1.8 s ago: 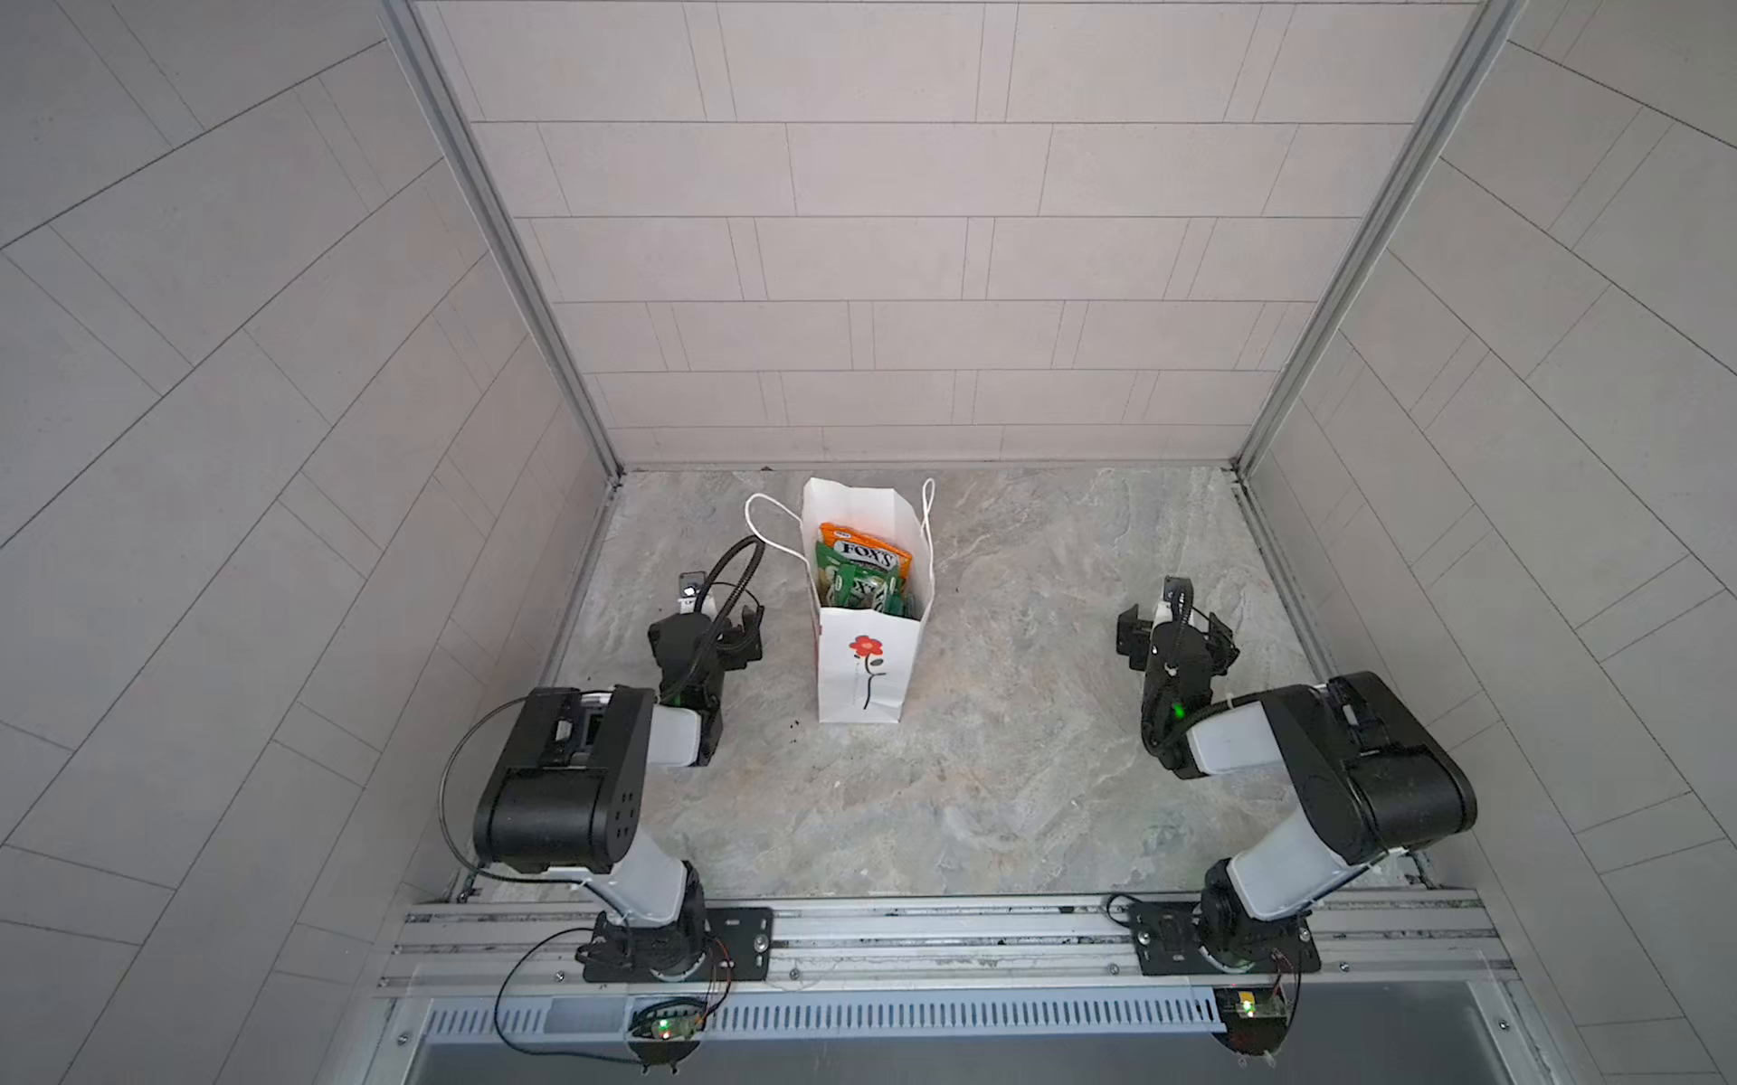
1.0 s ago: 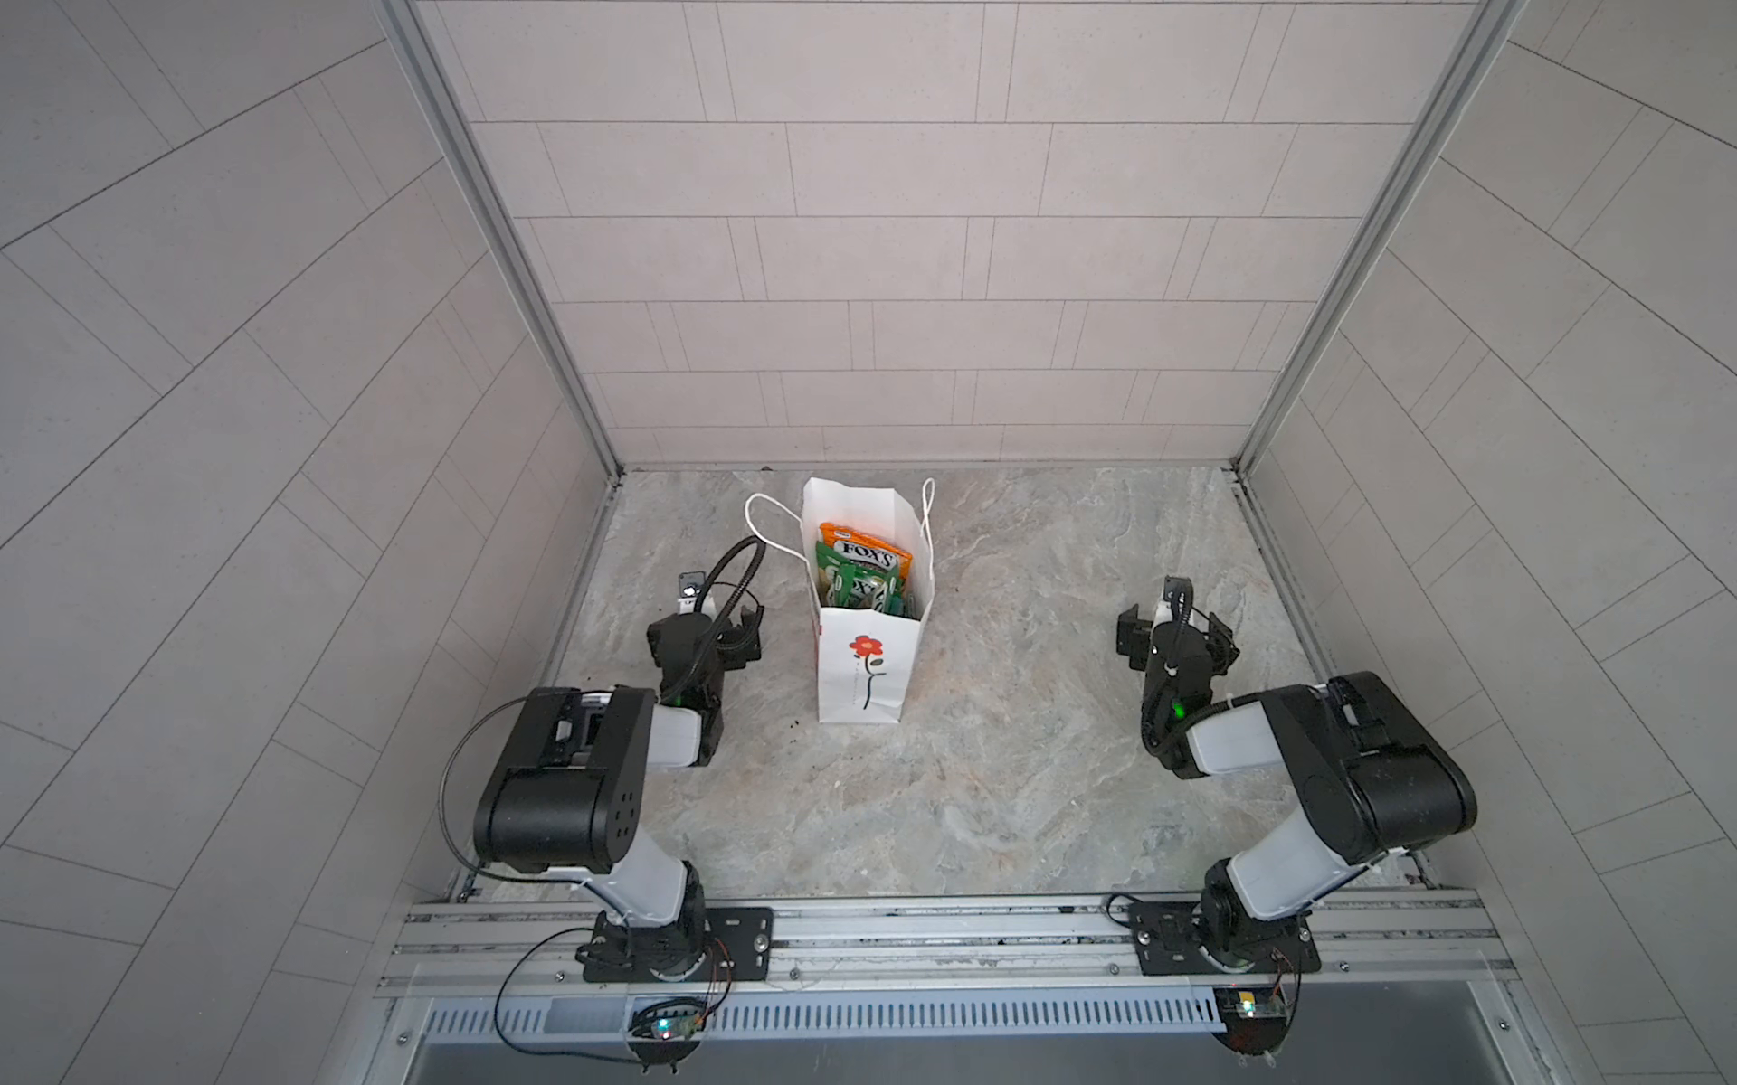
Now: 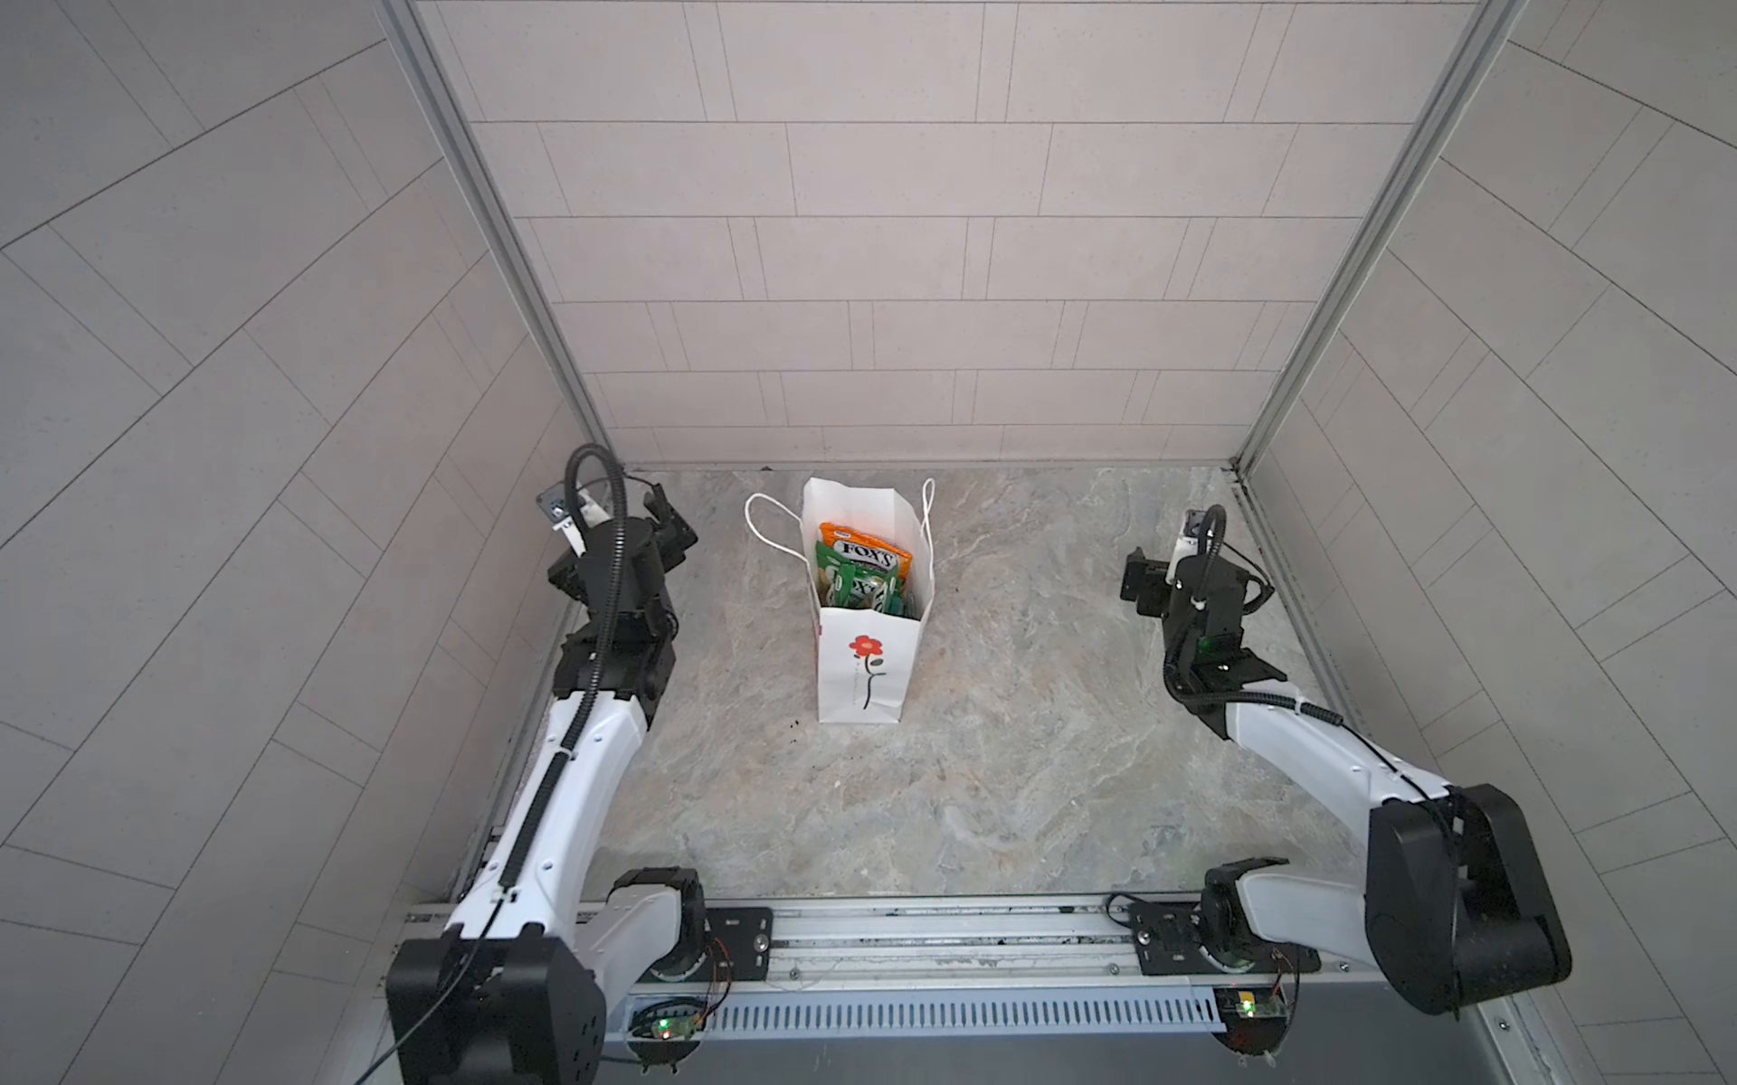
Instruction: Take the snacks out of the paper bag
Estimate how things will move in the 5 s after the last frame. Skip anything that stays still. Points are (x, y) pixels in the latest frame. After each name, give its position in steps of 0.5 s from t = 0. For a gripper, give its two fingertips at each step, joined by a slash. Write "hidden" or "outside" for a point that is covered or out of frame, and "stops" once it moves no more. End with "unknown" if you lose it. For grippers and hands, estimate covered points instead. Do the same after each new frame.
white paper bag with flower print: (866, 608) (866, 608) (866, 608) (866, 608) (867, 601) (847, 584) (814, 583) (828, 615) (850, 642) stops
orange snack packet: (863, 561) (863, 561) (863, 561) (863, 561) (868, 558) (860, 543) (841, 541) (859, 575) (883, 607) stops
green snack packet: (860, 580) (860, 580) (860, 580) (860, 580) (864, 576) (853, 558) (833, 556) (849, 588) (871, 616) stops
green snack packet: (871, 602) (871, 602) (871, 602) (871, 602) (873, 596) (859, 578) hidden (858, 635) stops
left gripper: (654, 486)/(695, 537) (742, 461)/(749, 499) (769, 479)/(765, 498) (775, 489)/(770, 500) (786, 470)/(782, 481) (809, 444)/(806, 455) (834, 454)/(832, 464) (864, 499)/(859, 510) (882, 524)/(876, 535) (879, 512)/(875, 523) (879, 503)/(876, 514)
right gripper: (1126, 559)/(1140, 548) (1088, 579)/(1097, 566) (1069, 590)/(1076, 575) (1041, 617)/(1042, 599) (969, 655)/(961, 637) (897, 663)/(887, 647) (858, 666)/(849, 649) (917, 663)/(914, 641) (972, 646)/(968, 626) (936, 670)/(951, 646) (892, 668)/(914, 641)

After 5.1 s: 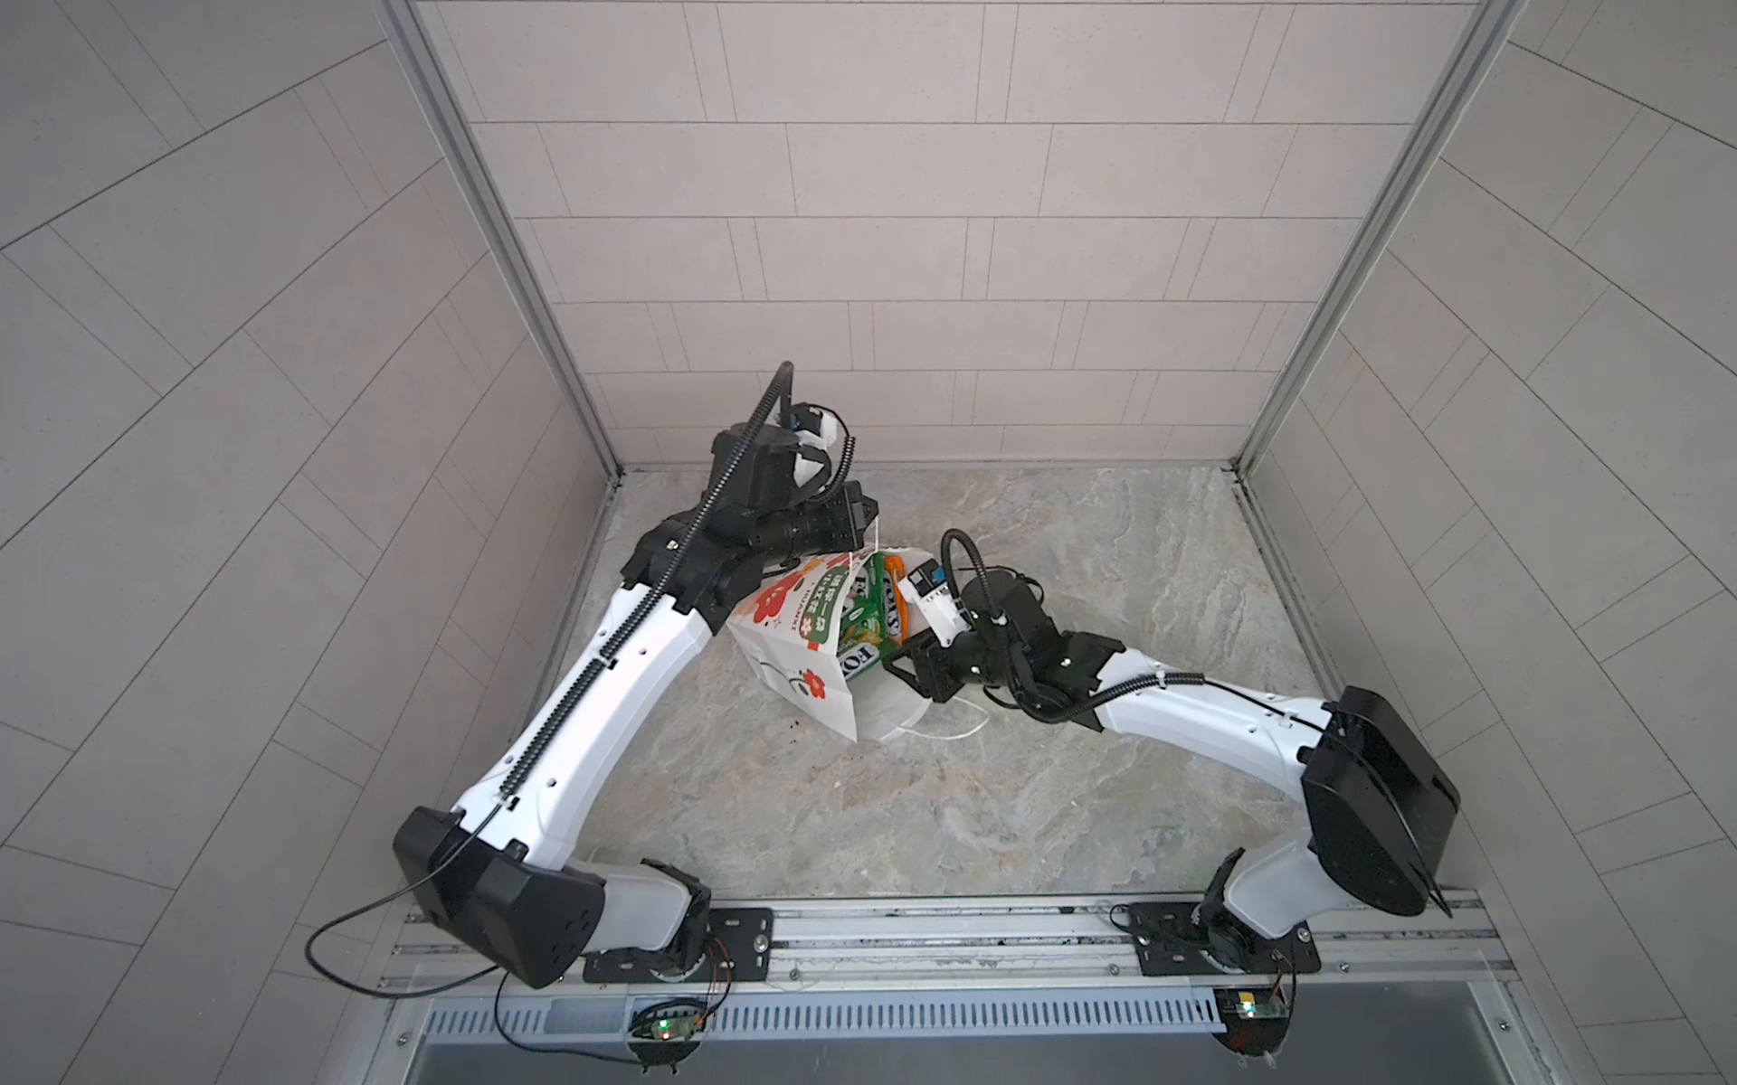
orange snack packet: (879, 599) (879, 594) (878, 587) (875, 582) (876, 580) (887, 585) (904, 599) (909, 605) (909, 597) (911, 594) (929, 598)
right gripper: (885, 665)/(907, 637) (887, 637)/(901, 610) (882, 625)/(896, 596) (879, 613)/(892, 589) (884, 606)/(893, 591) (903, 608)/(908, 597) (923, 623)/(930, 612) (923, 629)/(935, 615) (912, 621)/(927, 603) (916, 608)/(923, 597) (937, 611)/(942, 603)

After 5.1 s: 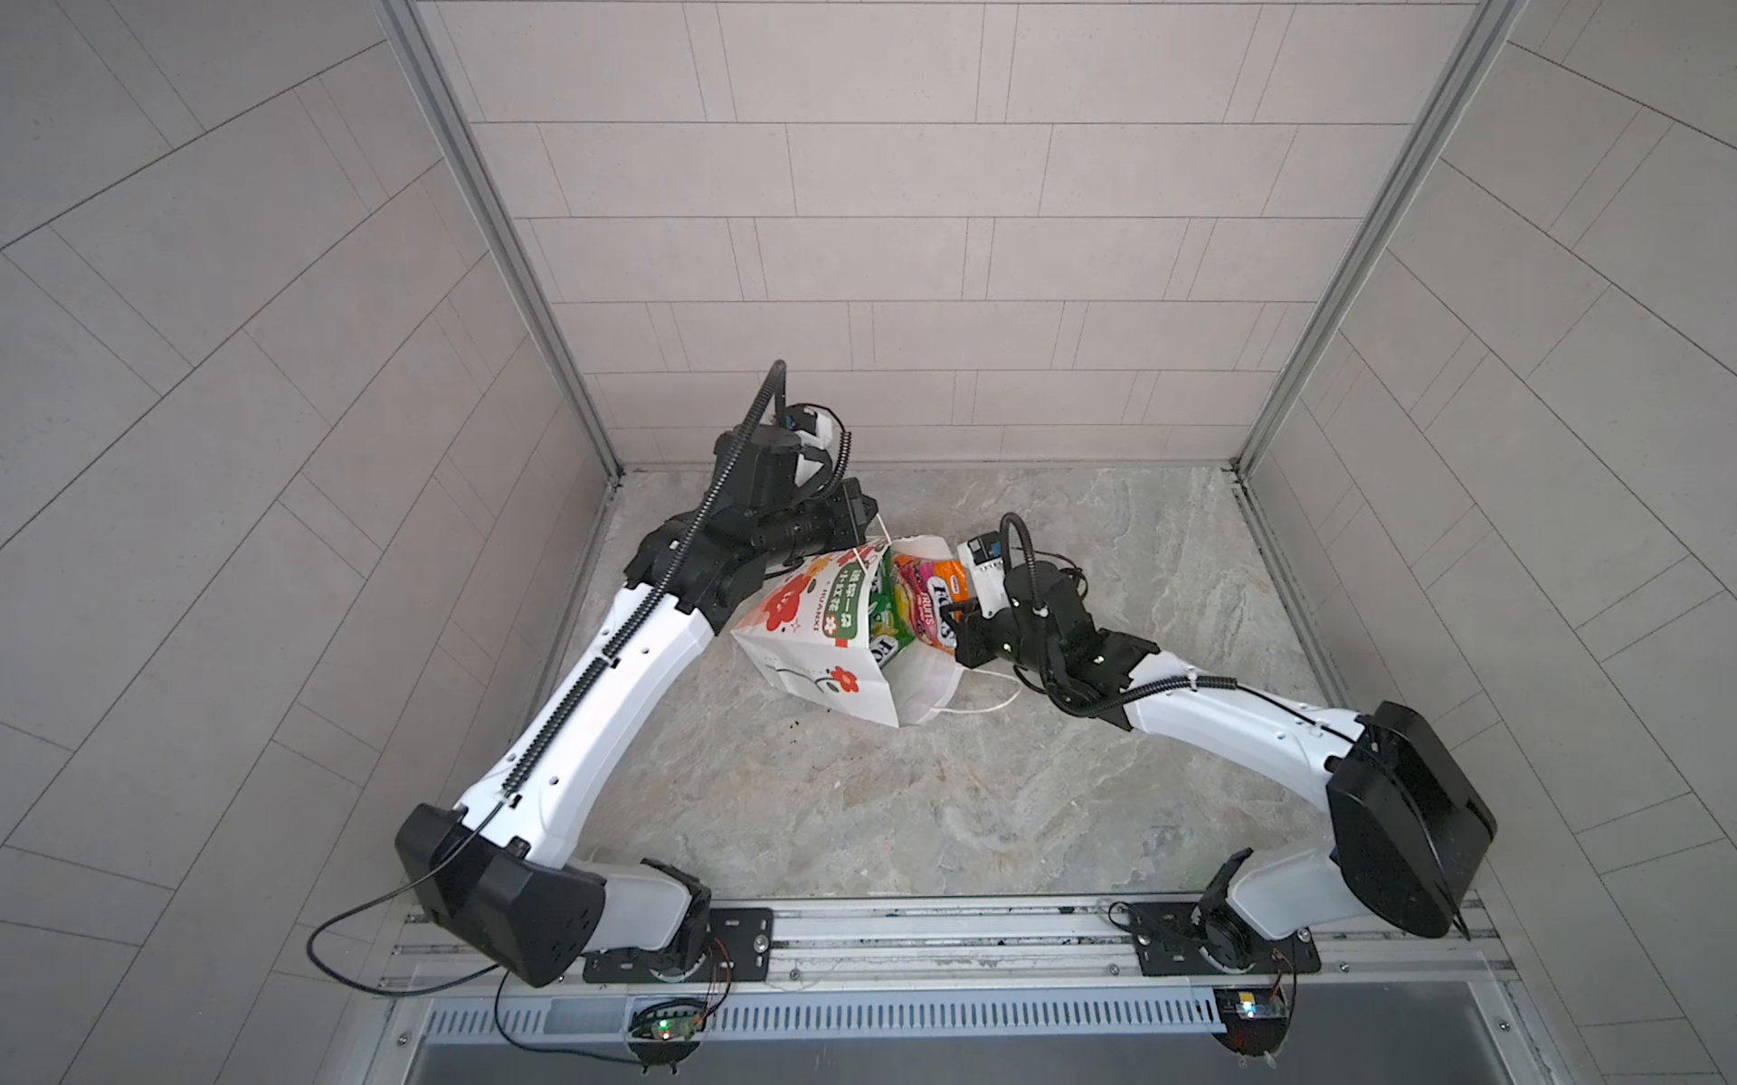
orange snack packet: (934, 599) (999, 570) (1071, 536) (1059, 536) (1006, 514) (996, 514) (1001, 523) stops
right gripper: (942, 613)/(947, 605) (1000, 581)/(1005, 573) (1064, 545)/(1069, 536) (1049, 537)/(1054, 529) (1000, 512)/(1006, 504) (1010, 512)/(1016, 503) (1019, 527)/(1028, 508) (1038, 531)/(1046, 512) (1022, 580)/(1026, 565) (966, 635)/(976, 620) (912, 655)/(927, 637)

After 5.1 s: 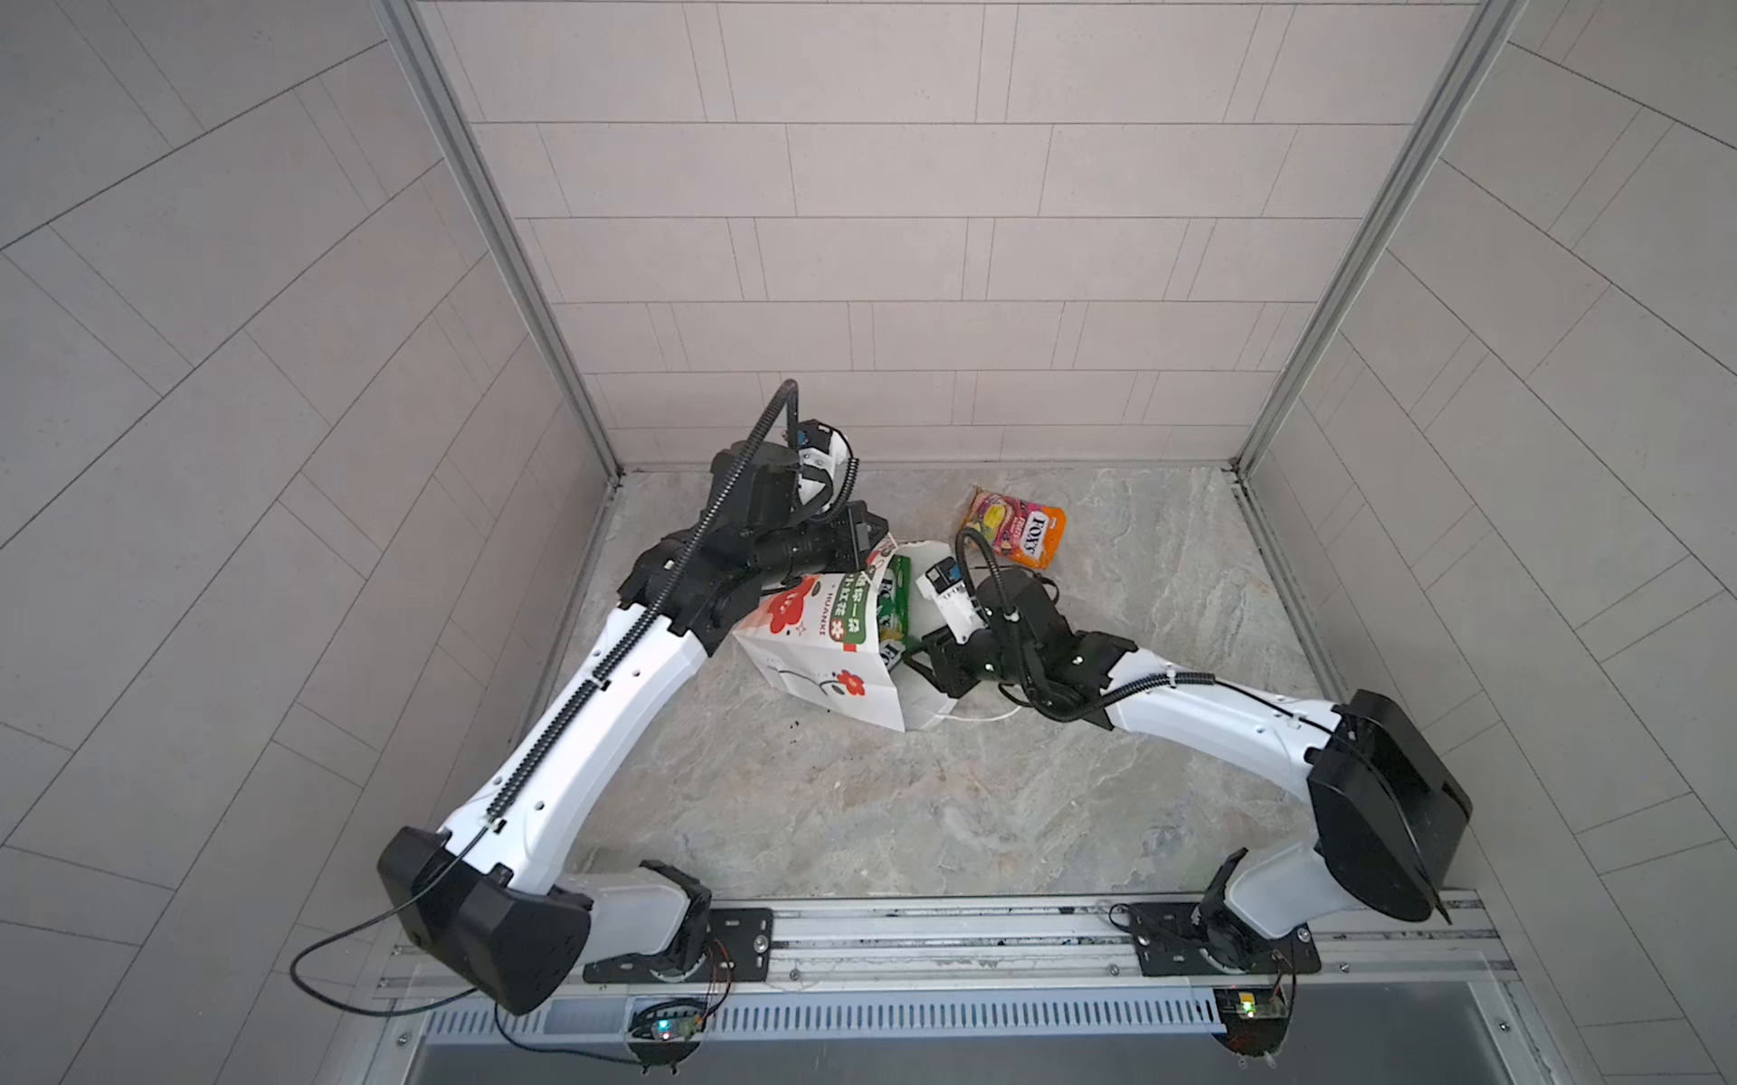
green snack packet: (887, 608) (887, 608) (887, 605) (890, 603) (895, 606) (902, 608) (920, 609) (937, 610) (965, 604) (1013, 590) (1110, 555)
right gripper: (901, 659)/(917, 640) (898, 643)/(912, 621) (896, 627)/(909, 605) (895, 624)/(904, 607) (898, 624)/(906, 610) (905, 625)/(911, 614) (926, 628)/(932, 618) (947, 631)/(952, 622) (975, 619)/(981, 611) (1019, 594)/(1024, 586) (1104, 551)/(1109, 543)

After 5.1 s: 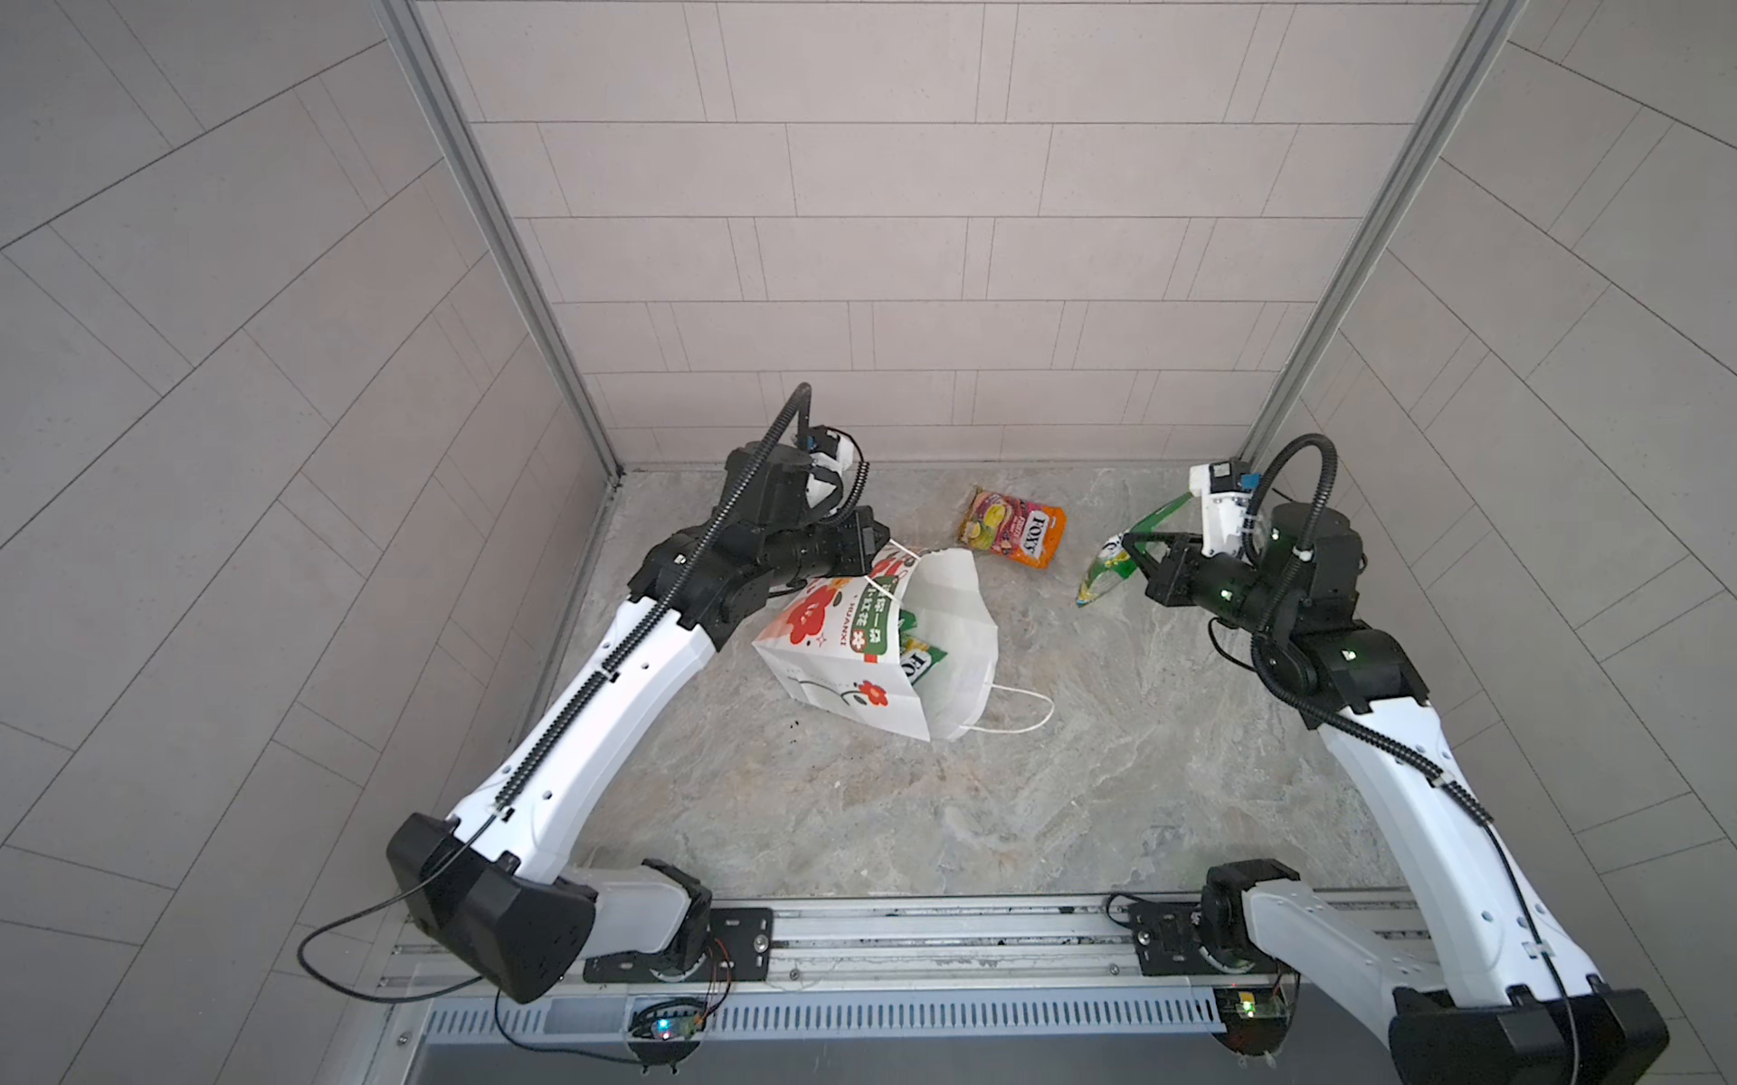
green snack packet: (1129, 548) (1111, 545) (1091, 541) (1093, 554) (1099, 563) (1105, 565) stops
left gripper: (890, 529)/(885, 540) (890, 529)/(885, 540) (890, 529)/(885, 540) (890, 529)/(885, 540) (890, 529)/(885, 540) (891, 530)/(886, 541) (894, 533)/(888, 543) (898, 537)/(893, 548) (897, 557)/(891, 568) stops
right gripper: (1121, 542)/(1126, 534) (1097, 540)/(1103, 532) (1093, 527)/(1098, 519) (1115, 555)/(1121, 545) (1131, 571)/(1137, 557) (1137, 573)/(1142, 551) (1131, 579)/(1137, 551) (1088, 583)/(1096, 567) (970, 676)/(985, 660) (905, 707)/(923, 686) (887, 692)/(898, 667)

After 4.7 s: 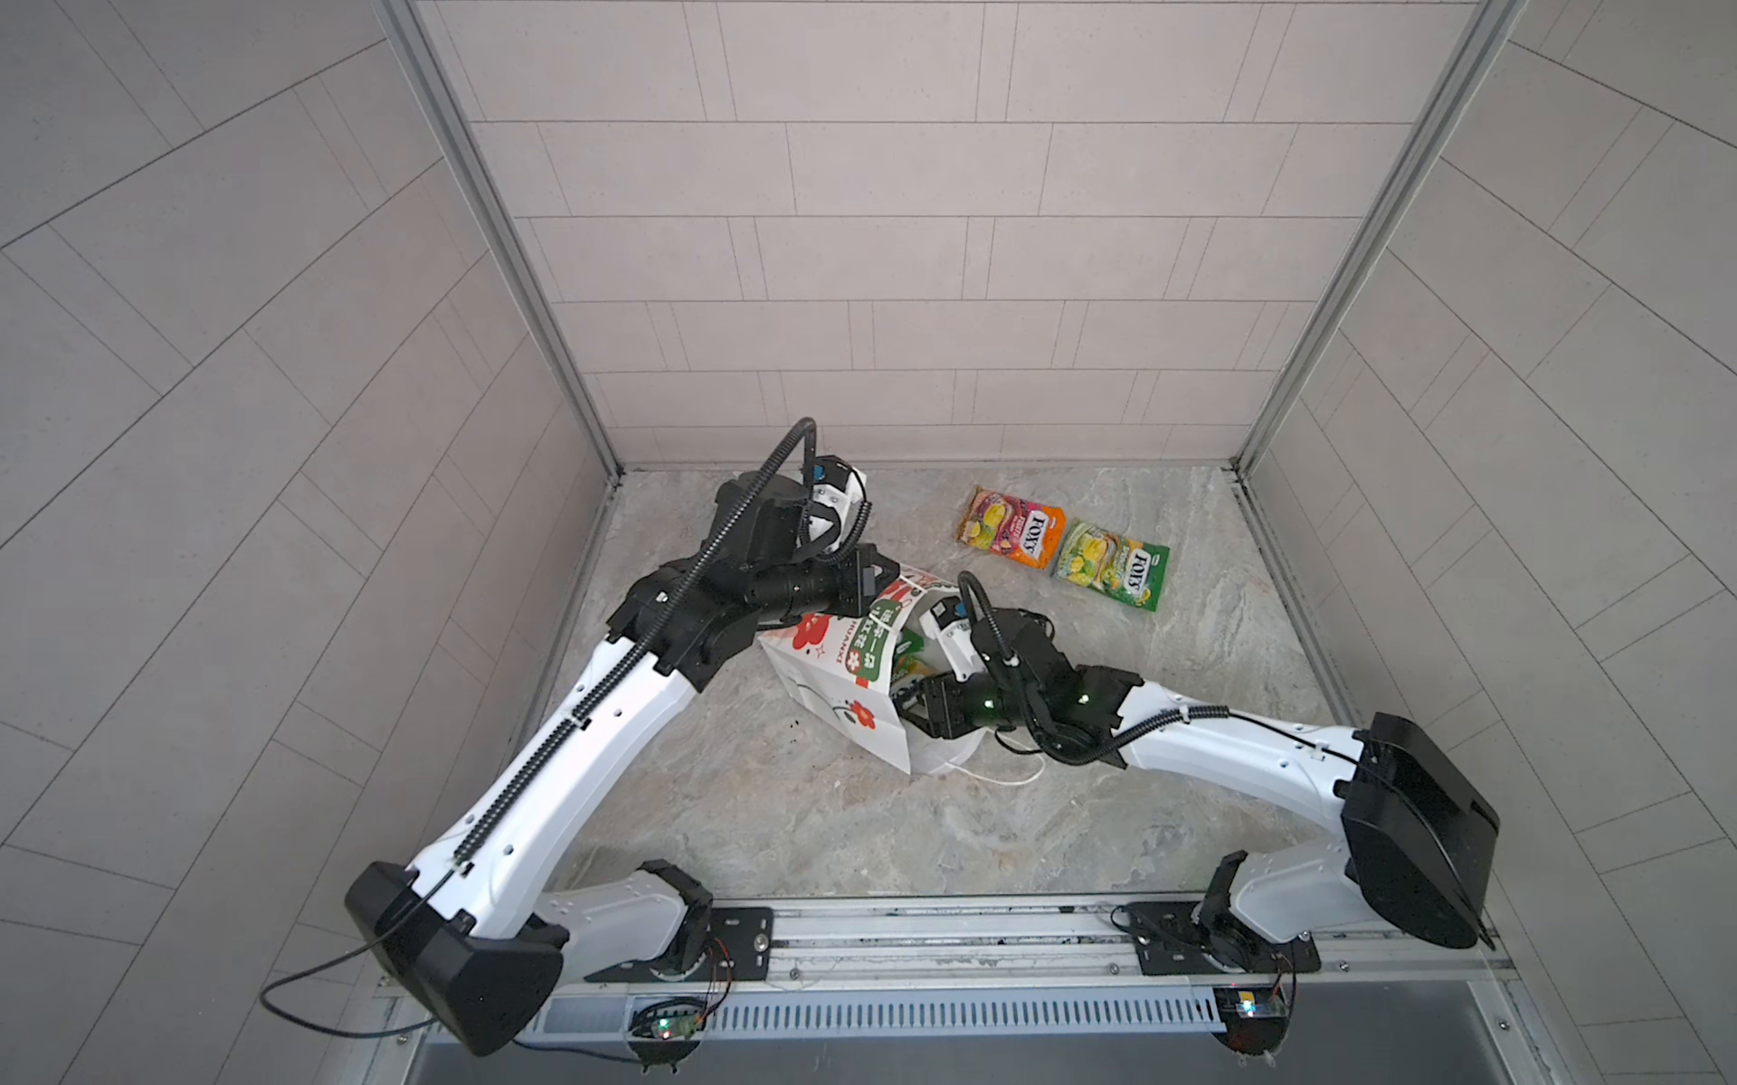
green snack packet: (904, 667) (902, 666) (899, 663) hidden hidden (901, 651) (909, 651) (925, 652) (936, 659) (966, 627) (1067, 583)
right gripper: (890, 703)/(907, 681) (885, 686)/(896, 660) (880, 673)/(891, 641) (876, 661)/(887, 630) (874, 652)/(881, 631) (882, 647)/(885, 635) (901, 644)/(904, 633) (926, 642)/(929, 631) (942, 651)/(944, 640) (980, 610)/(982, 602) (1075, 575)/(1077, 564)

